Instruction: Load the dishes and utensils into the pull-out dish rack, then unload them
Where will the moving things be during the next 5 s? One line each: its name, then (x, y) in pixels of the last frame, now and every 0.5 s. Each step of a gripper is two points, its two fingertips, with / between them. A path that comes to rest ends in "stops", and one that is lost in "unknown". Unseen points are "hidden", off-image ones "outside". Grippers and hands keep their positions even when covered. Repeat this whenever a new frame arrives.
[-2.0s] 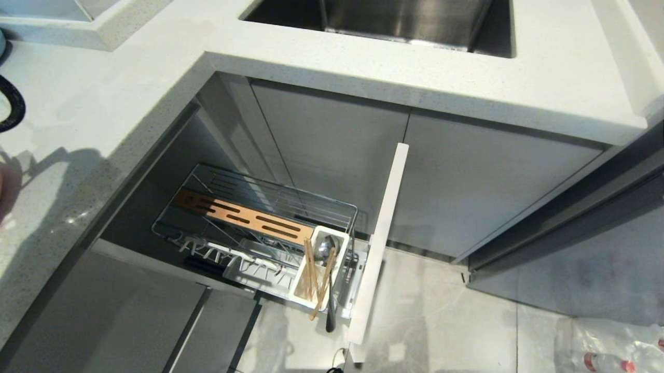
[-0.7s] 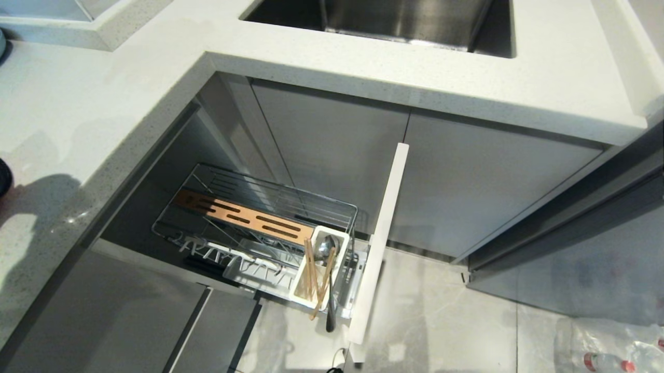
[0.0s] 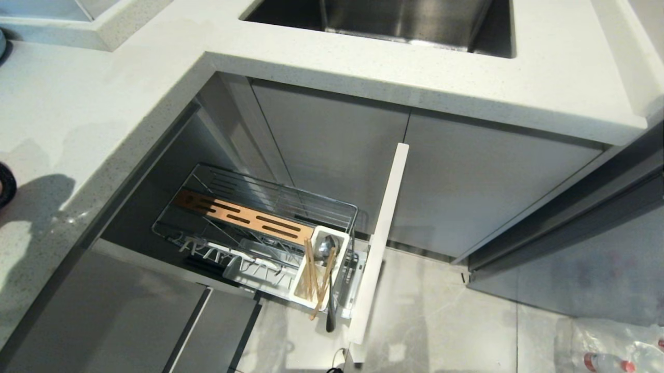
robot's left gripper: outside outside outside outside outside (39, 20)/(40, 18) (213, 172)/(214, 171) (279, 253)/(280, 253) (291, 278)/(292, 277) (292, 303)/(319, 289) (294, 320)/(336, 297)

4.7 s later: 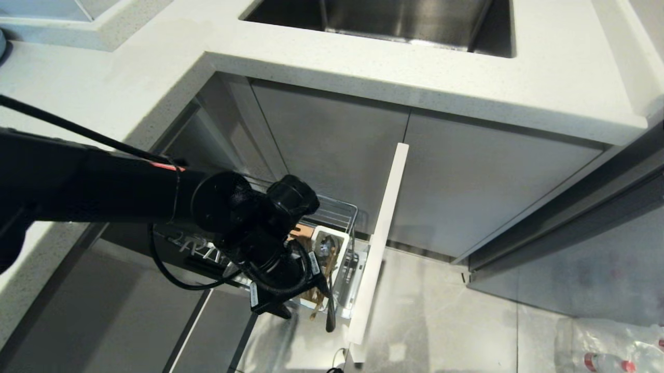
wooden chopstick: (324, 284) (324, 284) (324, 284) (324, 284) (315, 282) (310, 275) (307, 271) (303, 267) (297, 253) (292, 243) (270, 221)
metal spoon: (329, 278) (329, 278) (329, 278) (328, 280) (318, 280) (317, 275) (319, 266) (321, 258) stops
robot's left gripper: (291, 312)/(328, 294) (294, 325)/(338, 300) (297, 332)/(344, 304) (304, 331)/(338, 310) (319, 322)/(323, 319) (318, 310)/(322, 307) (314, 287)/(318, 284) (309, 273)/(313, 270) (311, 262)/(316, 258) (309, 259)/(313, 254) (293, 244)/(297, 238)

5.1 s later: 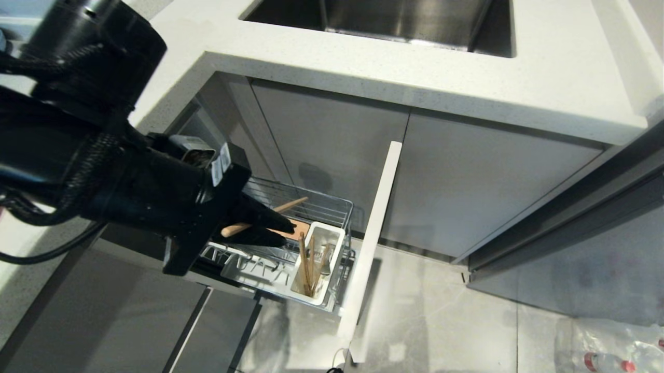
robot's left gripper: (284, 234)/(289, 228) (184, 150)/(186, 140) outside outside outside outside outside outside outside outside outside

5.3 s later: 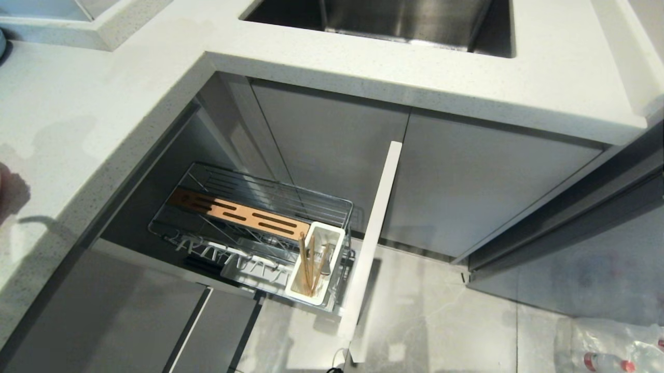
robot's left gripper: outside outside outside outside outside (184, 172)/(185, 171) (242, 242)/(244, 242) (283, 259)/(284, 259) (301, 275)/(302, 274) (304, 288)/(305, 287) (314, 277)/(315, 276)

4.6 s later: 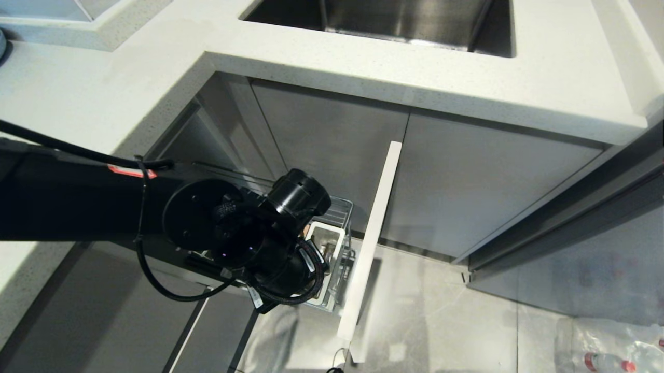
metal spoon: (325, 258) hidden hidden hidden hidden hidden hidden hidden hidden hidden (321, 238)
robot's left gripper: (307, 287)/(308, 286) (316, 275)/(317, 275) (309, 281)/(329, 266) (303, 284)/(337, 258) (305, 288)/(343, 257) (310, 287)/(350, 255) (317, 283)/(344, 261) (331, 273)/(332, 272) (329, 265)/(330, 264) (325, 247)/(326, 246) (325, 238)/(326, 237)

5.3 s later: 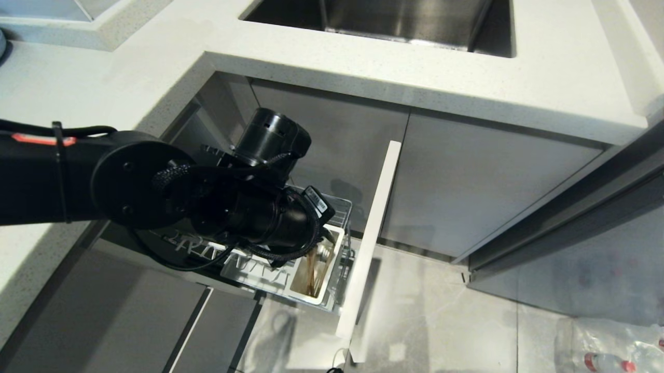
metal spoon: (321, 233) (319, 224) (314, 216) (293, 188) (249, 145) (184, 90) (73, 22) hidden hidden hidden hidden
robot's left gripper: (324, 232)/(325, 231) (318, 221)/(319, 220) (314, 215)/(315, 214) (296, 188)/(298, 187) (245, 142)/(247, 140) (165, 80)/(166, 78) outside outside outside outside outside

